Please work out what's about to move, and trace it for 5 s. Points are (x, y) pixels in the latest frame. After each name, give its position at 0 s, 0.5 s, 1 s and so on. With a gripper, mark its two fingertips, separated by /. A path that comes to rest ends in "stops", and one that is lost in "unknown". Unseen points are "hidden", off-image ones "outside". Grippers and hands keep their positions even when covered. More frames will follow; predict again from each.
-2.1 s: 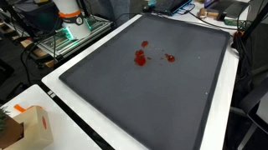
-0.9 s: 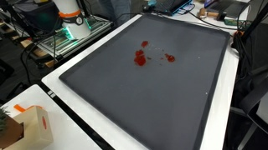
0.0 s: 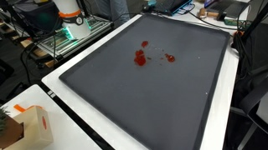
wooden stick: hidden hidden hidden hidden hidden hidden (132, 6) (133, 17) (135, 28) (135, 37) (133, 44)
gripper: outside outside outside outside outside outside outside (129, 19)/(131, 16) (131, 30)/(133, 28) (130, 37)/(131, 35) (128, 44)/(130, 42)

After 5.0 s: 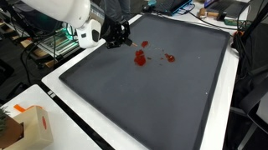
wooden stick: (133, 44) (135, 45) (138, 39) (137, 30) (134, 25) (131, 27) (130, 31) (130, 36) (130, 40) (134, 42) (137, 43)
gripper: (128, 44)/(130, 42) (130, 45)/(132, 43) (133, 38)/(135, 37) (133, 27)/(135, 26) (132, 21)/(134, 20) (131, 20)/(133, 20) (129, 25)/(132, 26) (130, 31)/(132, 32) (133, 35)/(135, 36) (137, 35)/(139, 36) (140, 37)/(141, 38)

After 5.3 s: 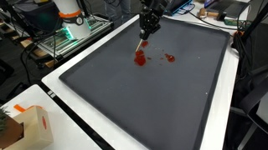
wooden stick: (140, 44) (143, 43) (145, 36) (144, 28) (142, 21) (141, 15) (141, 16) (142, 31) (140, 44) (140, 47) (141, 52)
gripper: (142, 39)/(144, 40) (145, 38)/(147, 39) (146, 32)/(148, 32) (144, 23)/(146, 22) (140, 12)/(143, 11) (139, 7)/(142, 6) (140, 8)/(142, 7) (141, 25)/(143, 24) (139, 40)/(141, 39) (139, 44)/(141, 43) (140, 49)/(142, 48)

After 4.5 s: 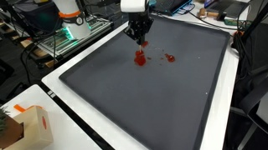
wooden stick: (140, 47) (141, 52) (142, 56) (142, 57) (142, 57) (143, 55) (143, 52) (142, 44) (141, 34) (140, 29) (140, 26)
gripper: (139, 44)/(141, 43) (140, 49)/(142, 48) (140, 53)/(142, 52) (141, 55)/(143, 53) (141, 55)/(143, 53) (142, 54)/(144, 53) (142, 50)/(144, 49) (141, 40)/(143, 39) (138, 28)/(141, 27) (139, 21)/(141, 20) (139, 19)/(141, 18)

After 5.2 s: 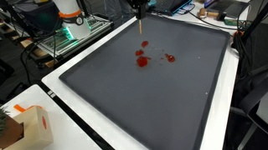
wooden stick: (140, 25) (142, 32) (143, 38) (144, 43) hidden hidden hidden hidden hidden hidden (142, 42)
gripper: (139, 19)/(141, 18) (144, 21)/(146, 20) (145, 31)/(146, 29) (142, 44)/(143, 41) (145, 50)/(146, 47) (145, 52)/(146, 50) (144, 53)/(146, 50) (145, 52)/(147, 49) (149, 46)/(150, 43) (146, 37)/(148, 35) (141, 39)/(143, 37)

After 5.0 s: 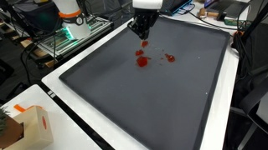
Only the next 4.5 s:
wooden stick: (142, 42) (135, 48) (134, 58) (132, 65) (132, 70) (133, 70) (135, 70) (135, 70) (136, 69) (138, 67)
gripper: (141, 39)/(143, 37) (136, 44)/(138, 44) (135, 54)/(137, 53) (135, 61)/(137, 61) (134, 66)/(136, 66) (136, 66)/(138, 66) (138, 66)/(140, 66) (139, 66)/(140, 66) (139, 66)/(140, 66) (140, 64)/(142, 64)

